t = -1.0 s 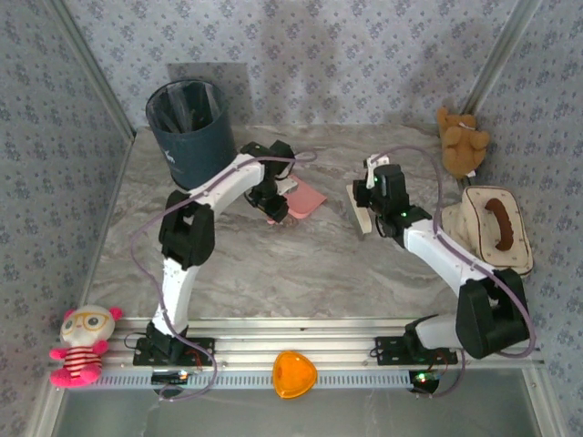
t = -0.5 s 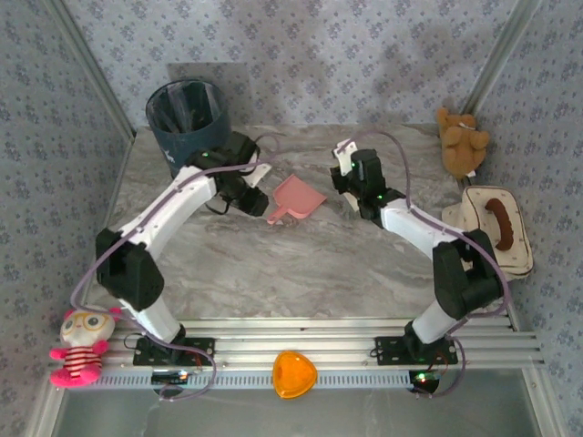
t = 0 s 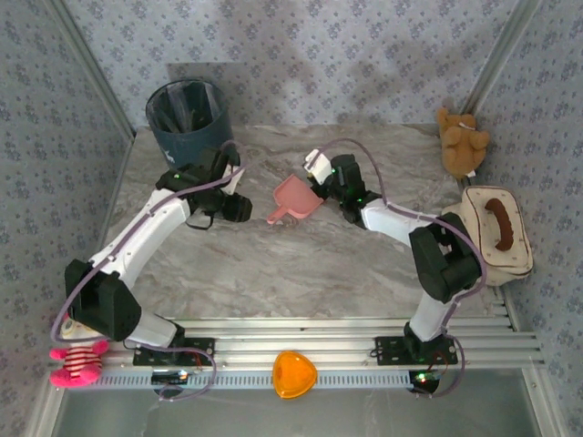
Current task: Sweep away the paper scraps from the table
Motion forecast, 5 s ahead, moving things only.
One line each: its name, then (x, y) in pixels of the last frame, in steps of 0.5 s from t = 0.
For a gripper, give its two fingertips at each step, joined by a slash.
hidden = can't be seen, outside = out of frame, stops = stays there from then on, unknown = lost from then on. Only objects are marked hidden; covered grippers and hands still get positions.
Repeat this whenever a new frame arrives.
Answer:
robot's left gripper: (232, 211)/(247, 213) (230, 211)/(244, 212) (229, 213)/(243, 214) (229, 214)/(243, 216) (229, 215)/(243, 216) (229, 215)/(244, 216) (226, 210)/(240, 212) (197, 198)/(213, 200) (174, 193)/(189, 194) (162, 207)/(181, 206) (168, 207)/(187, 205)
robot's right gripper: (312, 172)/(318, 167) (296, 182)/(300, 176) (293, 197)/(298, 188) (290, 208)/(297, 194) (290, 219)/(298, 203) (291, 226)/(299, 209) (286, 219)/(299, 201) (319, 195)/(340, 183) (377, 195)/(401, 191) (393, 205)/(417, 204) (397, 207)/(422, 208)

